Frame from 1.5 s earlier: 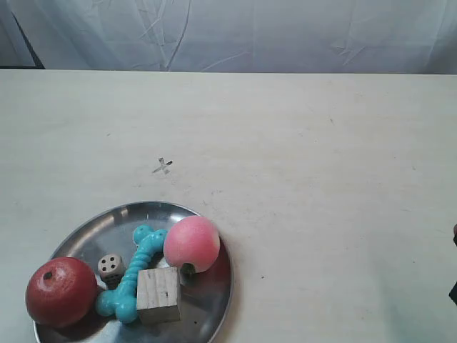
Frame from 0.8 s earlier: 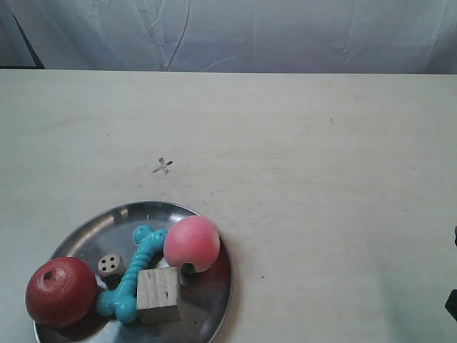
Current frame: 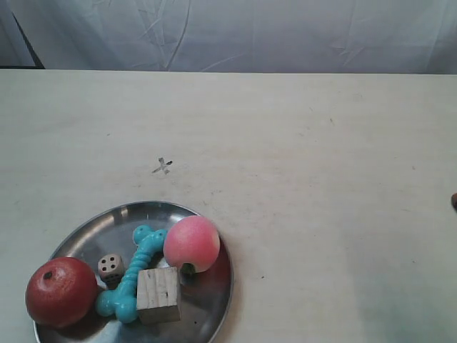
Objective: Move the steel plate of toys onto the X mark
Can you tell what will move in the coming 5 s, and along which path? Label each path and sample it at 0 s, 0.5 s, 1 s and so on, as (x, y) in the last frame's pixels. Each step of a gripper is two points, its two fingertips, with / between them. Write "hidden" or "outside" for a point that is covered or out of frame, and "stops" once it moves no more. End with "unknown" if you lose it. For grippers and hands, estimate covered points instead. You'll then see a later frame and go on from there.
left gripper: outside outside (14, 202)/(13, 208) (36, 217)/(34, 224) (57, 233)/(54, 241) (64, 238)/(50, 248) (71, 244)/(46, 254) (75, 249)/(49, 259) (77, 253)/(52, 263) (79, 254)/(55, 266) (72, 256)/(59, 266)
right gripper: (453, 199)/(455, 206) (405, 206)/(408, 213) (357, 213)/(361, 220) (303, 248)/(312, 256) (249, 282)/(264, 292) (243, 286)/(259, 295) (238, 289)/(254, 297) (231, 293)/(249, 301) (224, 295)/(242, 303) (217, 294)/(234, 302) (224, 293)/(233, 299)

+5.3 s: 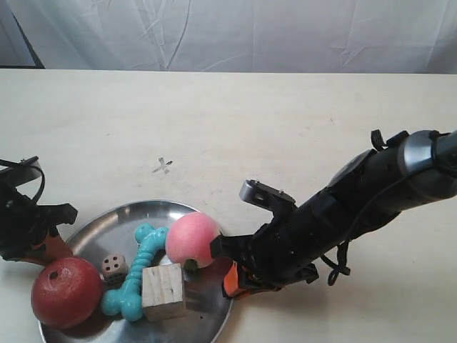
steel plate of toys: (138, 278) (129, 249) (130, 204) (147, 172) (152, 171) (154, 176) stops
left gripper: (71, 258)/(61, 266) (62, 226)/(53, 234) (63, 184)/(54, 191) (85, 152)/(78, 159) (91, 150)/(79, 156) (92, 155)/(74, 160) (50, 125)/(39, 127) outside outside outside outside
right gripper: (226, 291)/(233, 297) (212, 242)/(219, 248) (210, 195)/(217, 201) (218, 166)/(224, 171) (218, 162)/(228, 169) (215, 163)/(231, 172) (243, 146)/(258, 151) (283, 123)/(292, 126) (357, 84)/(361, 82) (409, 71)/(414, 63) (441, 66)/(444, 56)

